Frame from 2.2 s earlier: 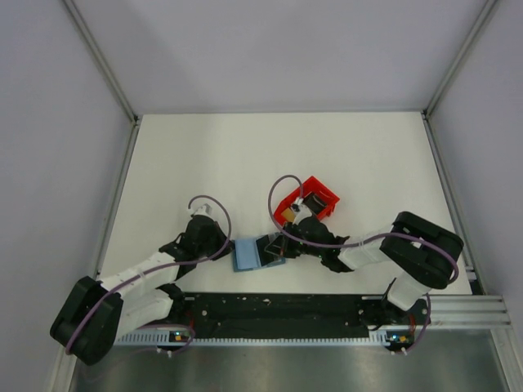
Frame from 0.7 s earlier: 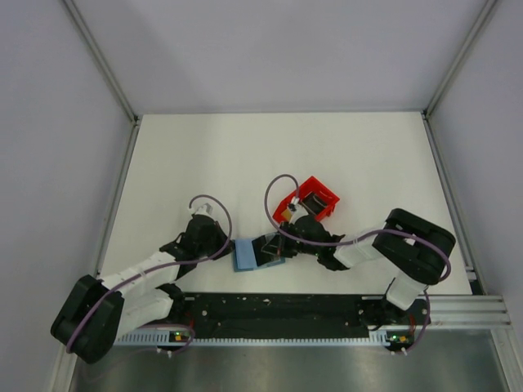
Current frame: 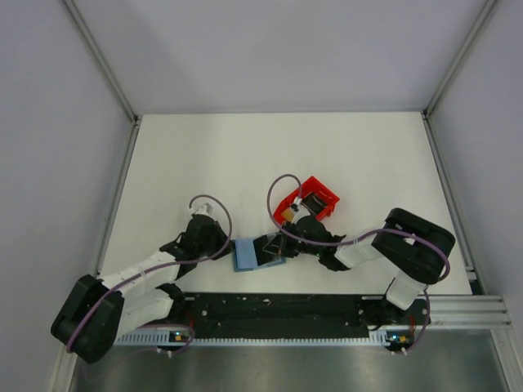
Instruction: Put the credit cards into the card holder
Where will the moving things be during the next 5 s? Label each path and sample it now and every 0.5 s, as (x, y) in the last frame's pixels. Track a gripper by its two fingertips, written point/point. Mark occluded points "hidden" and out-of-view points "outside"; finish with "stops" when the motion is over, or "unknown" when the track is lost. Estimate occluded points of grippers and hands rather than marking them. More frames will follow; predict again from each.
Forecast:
black credit card: (266, 249) (266, 249) (264, 249) (263, 248) (265, 248) (265, 249) (265, 251) (259, 253) stops
robot's right gripper: (264, 247)/(264, 247) (265, 247)/(265, 247) (263, 248)/(263, 248) (267, 245)/(267, 245) (264, 247)/(264, 247) (263, 248)/(263, 248) (265, 252)/(265, 252) (259, 253)/(259, 253) (255, 251)/(262, 253) (256, 252)/(266, 253) (251, 256)/(260, 256)

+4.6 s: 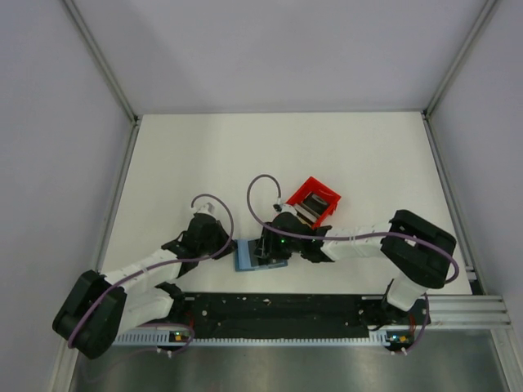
black credit card: (258, 252) (255, 253) (254, 253) (253, 252) (252, 252) stops
robot's right gripper: (255, 253)/(265, 254) (253, 256)/(260, 256) (253, 257)/(258, 256) (254, 251)/(263, 250) (251, 253)/(259, 252) (250, 253)/(255, 251) (250, 254)/(254, 253) (251, 255)/(253, 255) (253, 241)/(260, 241) (252, 257)/(259, 256) (249, 259)/(252, 259)

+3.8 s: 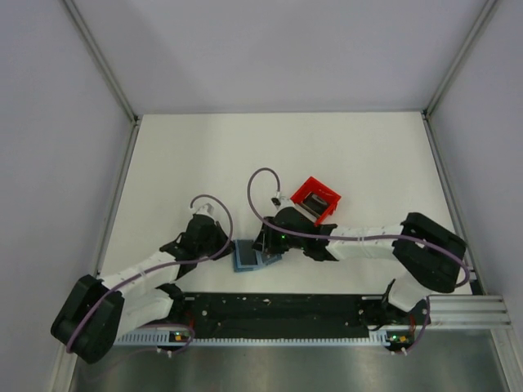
robot's right gripper: (252, 246)/(258, 246) (253, 250)/(260, 250) (250, 259)/(254, 259) (249, 259)/(252, 259) (255, 243)/(263, 242) (270, 222)/(284, 219) (309, 195)/(327, 196) (313, 194)/(330, 195) (320, 207)/(337, 208) (317, 208)/(333, 208) (307, 208)/(322, 208)

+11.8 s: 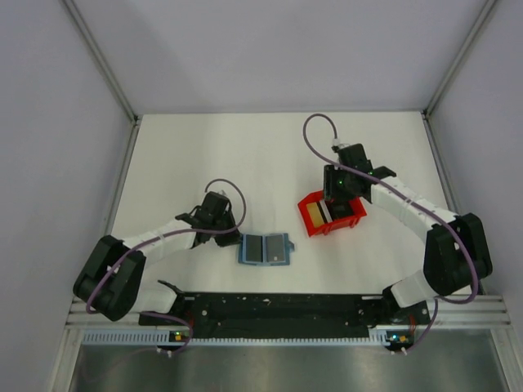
robot's right gripper: (324, 197)/(334, 197) (323, 204)/(332, 203) (330, 205)/(336, 205) (341, 206)/(346, 206) (355, 204)/(360, 204) (360, 202)/(367, 202) (337, 203)/(349, 205) (332, 208)/(344, 210) (330, 209)/(336, 210) (330, 209)/(331, 209) (329, 209)/(330, 209)

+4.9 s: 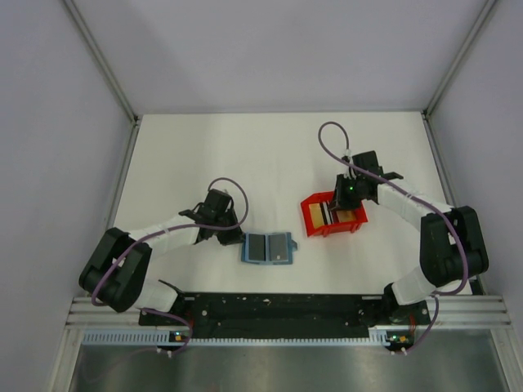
red plastic bin: (334, 213) (333, 214) (332, 214) (330, 214) (327, 215) (325, 216) (325, 216) (322, 217) (318, 218) stops
gold credit card: (316, 215) (315, 216) (314, 216) (312, 217) (309, 218) (308, 218) (307, 218) (305, 219) stops
robot's right gripper: (330, 208)/(331, 209) (326, 210)/(329, 211) (322, 210)/(334, 213) (321, 212)/(328, 214) (320, 212)/(323, 213) (320, 212)/(323, 213) (321, 209)/(330, 211) (317, 215)/(325, 217) (324, 213)/(324, 213) (322, 215)/(325, 215) (320, 216)/(324, 216)

